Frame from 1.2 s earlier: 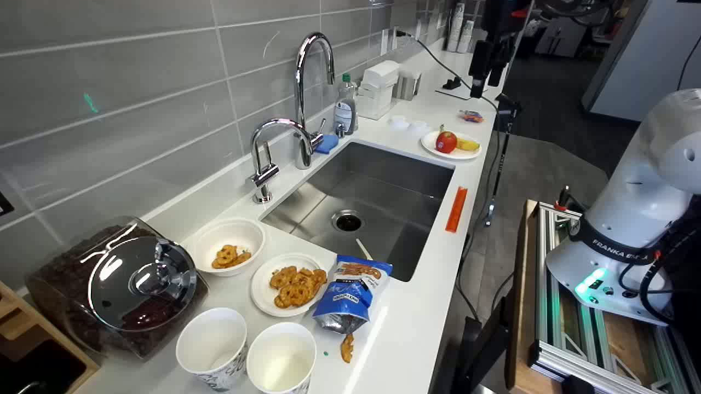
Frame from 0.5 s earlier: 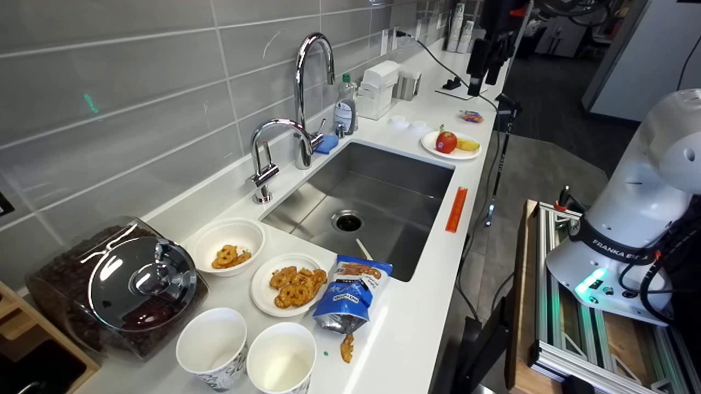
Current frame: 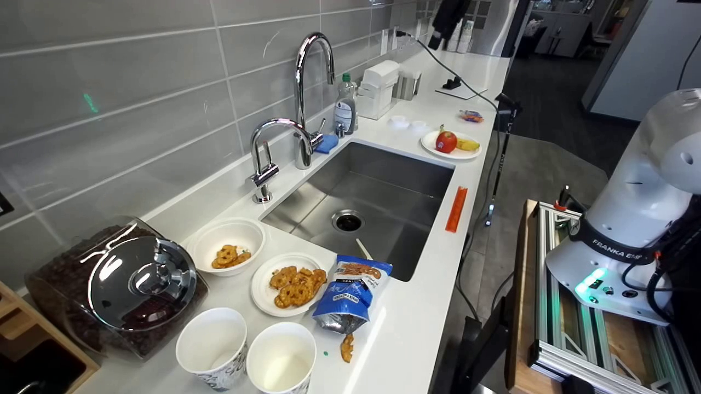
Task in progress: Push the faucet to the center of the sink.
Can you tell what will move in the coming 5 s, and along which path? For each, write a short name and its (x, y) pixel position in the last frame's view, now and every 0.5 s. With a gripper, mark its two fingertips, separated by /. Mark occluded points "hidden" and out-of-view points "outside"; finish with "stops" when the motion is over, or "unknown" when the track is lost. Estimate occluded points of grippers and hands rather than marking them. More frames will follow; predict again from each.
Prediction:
gripper: (444, 38)/(433, 48) outside/(380, 0) outside outside outside (320, 11)/(320, 11) (314, 19)/(313, 19) (310, 24)/(310, 24) (313, 32)/(313, 32) (317, 35)/(316, 35) (336, 43)/(336, 44)

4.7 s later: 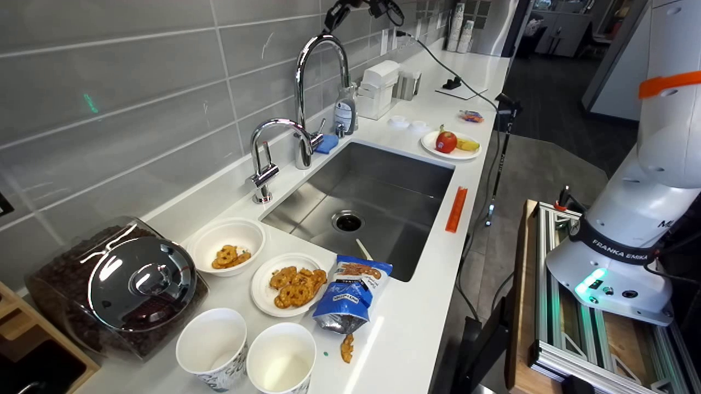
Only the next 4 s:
gripper: (324, 38)/(324, 38) (343, 46)/(343, 46) (349, 51)/(349, 51) (351, 56)/(351, 56) (346, 59)/(346, 59) (357, 39)/(357, 40) outside outside outside

